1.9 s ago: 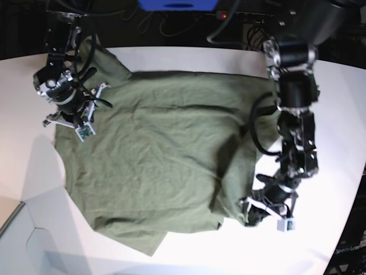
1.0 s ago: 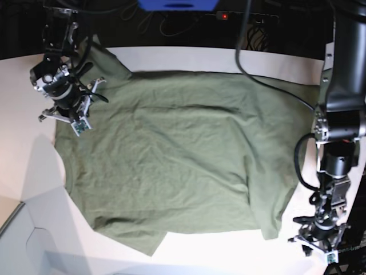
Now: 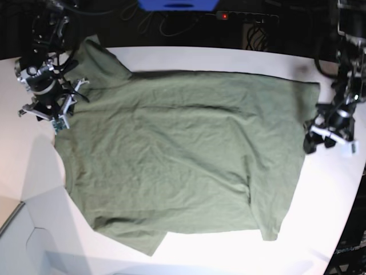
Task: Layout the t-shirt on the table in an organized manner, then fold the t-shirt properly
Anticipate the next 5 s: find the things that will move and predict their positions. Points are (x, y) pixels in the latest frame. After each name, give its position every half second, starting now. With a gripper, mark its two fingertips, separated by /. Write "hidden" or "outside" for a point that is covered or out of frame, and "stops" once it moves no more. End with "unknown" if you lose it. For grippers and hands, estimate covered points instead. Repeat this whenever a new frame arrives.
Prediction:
green t-shirt: (178, 148) (178, 148) (178, 148) (178, 148) (179, 148) (185, 147) (189, 146) (184, 145) stops
robot's left gripper: (325, 151)/(308, 156) (332, 96)/(313, 100) (321, 96)/(302, 98) (342, 114)/(328, 116) (303, 117)/(290, 119) (317, 95)/(304, 97) (322, 91)/(310, 94) (326, 104)/(313, 107) (350, 90)/(333, 95) (326, 76)/(308, 78) (316, 79)/(307, 80)
robot's right gripper: (69, 116)/(58, 121) (65, 110)/(53, 114) (66, 102)/(54, 107) (81, 95)/(69, 99) (85, 105)/(72, 110) (99, 131)/(86, 137) (103, 127)/(92, 131) (84, 130)/(71, 134) (83, 97)/(68, 101) (79, 83)/(61, 87) (79, 80)/(61, 84)

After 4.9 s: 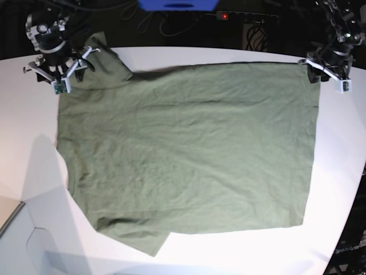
green t-shirt: (183, 145) (183, 145) (183, 146) (184, 148) (184, 152) (185, 159) (187, 167) (189, 174) (189, 176) stops
robot's left gripper: (316, 79)/(307, 79) (310, 86)/(310, 86) (315, 96)/(315, 96) (316, 96)/(315, 96) (323, 115)/(322, 115) (332, 122)/(331, 122) (321, 134)/(320, 134) (325, 152)/(324, 152) (314, 151)/(313, 151) (315, 154)/(314, 154) (314, 160)/(314, 160)
robot's right gripper: (79, 81)/(61, 86) (80, 68)/(62, 73) (92, 60)/(74, 65) (96, 59)/(93, 59) (85, 81)/(84, 81) (75, 115)/(74, 116) (82, 135)/(81, 135) (83, 146)/(82, 146) stops

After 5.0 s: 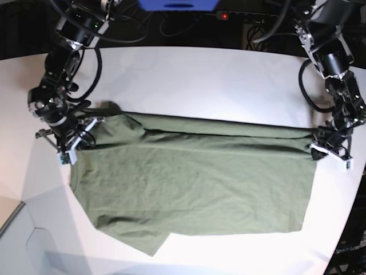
robot's left gripper: (314, 160)/(314, 160) (315, 160)/(314, 160) (317, 160)/(313, 161) (331, 159)/(315, 164) (327, 133)/(310, 137) (323, 139)/(312, 142) (332, 130)/(321, 135) (328, 129)/(318, 135) (327, 134)/(316, 140) (325, 134)/(318, 139) (332, 130)/(323, 135)
robot's right gripper: (83, 149)/(82, 149) (85, 160)/(85, 160) (87, 152)/(84, 153) (78, 149)/(60, 152) (76, 132)/(58, 134) (76, 132)/(58, 134) (76, 132)/(58, 134) (76, 132)/(58, 134) stops

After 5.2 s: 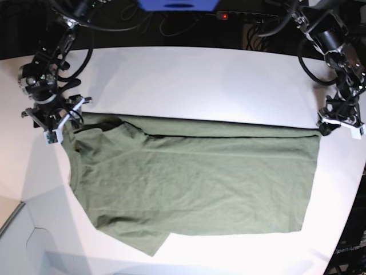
green t-shirt: (187, 178) (187, 178) (187, 178) (187, 178) (187, 178) (187, 178) (187, 178) (187, 178) (187, 178) (187, 178) (188, 166)
robot's left gripper: (332, 130)/(323, 136) (327, 136)/(317, 142) (328, 136)/(319, 142) (326, 137)/(319, 141) (322, 137)/(318, 140) (320, 138)/(319, 138) (324, 145)/(324, 146) (325, 146)/(325, 147) (325, 146)/(325, 147) (326, 146)/(325, 146) (332, 145)/(331, 145)
robot's right gripper: (76, 129)/(58, 132) (76, 126)/(59, 129) (76, 127)/(58, 129) (76, 127)/(58, 129) (76, 126)/(58, 129) (76, 127)/(58, 129) (71, 130)/(53, 133) (72, 117)/(50, 119) (80, 120)/(59, 122) (77, 121)/(68, 122) (64, 119)/(63, 119)

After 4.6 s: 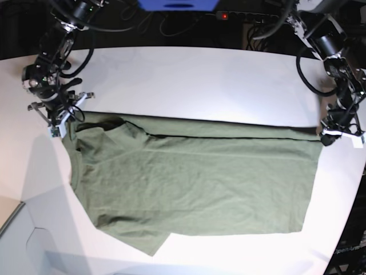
green t-shirt: (187, 178) (188, 161) (187, 145) (187, 139) (188, 141) (186, 137) (185, 132) stops
robot's left gripper: (325, 146)/(325, 146) (334, 142)/(334, 142) (342, 126)/(341, 126) (343, 127)/(342, 127) (342, 146)/(341, 146) (334, 110)/(334, 110) (334, 100)/(334, 101) (334, 98)/(334, 98) (336, 91)/(326, 94) (358, 96)/(349, 101) (358, 136)/(344, 143)
robot's right gripper: (73, 121)/(72, 121) (60, 119)/(60, 119) (54, 94)/(54, 95) (52, 106)/(52, 106) (45, 118)/(44, 118) (59, 84)/(58, 84) (64, 66)/(64, 66) (64, 66)/(64, 66) (67, 66)/(60, 67) (48, 80)/(32, 82) (78, 156)/(58, 160)

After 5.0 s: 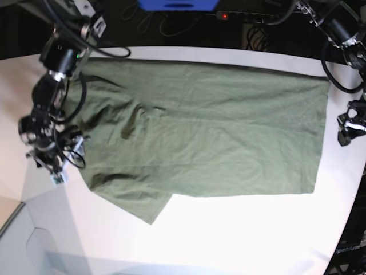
robot's left gripper: (358, 137)/(343, 144) (364, 129)/(345, 137) (363, 137)/(345, 145) (364, 144)/(345, 153) (340, 159)/(320, 167) (316, 180)/(295, 185) (327, 176)/(308, 184) (317, 173)/(297, 178) (307, 175)/(307, 175) (311, 181)/(310, 181) (313, 176)/(313, 176)
robot's right gripper: (80, 159)/(60, 163) (103, 184)/(85, 186) (101, 184)/(83, 185) (91, 187)/(73, 187) (86, 179)/(69, 179) (84, 177)/(79, 177) (82, 175)/(81, 175) (82, 175)/(81, 175) (82, 175)/(81, 175) (82, 188)/(81, 188) (69, 171)/(67, 171)

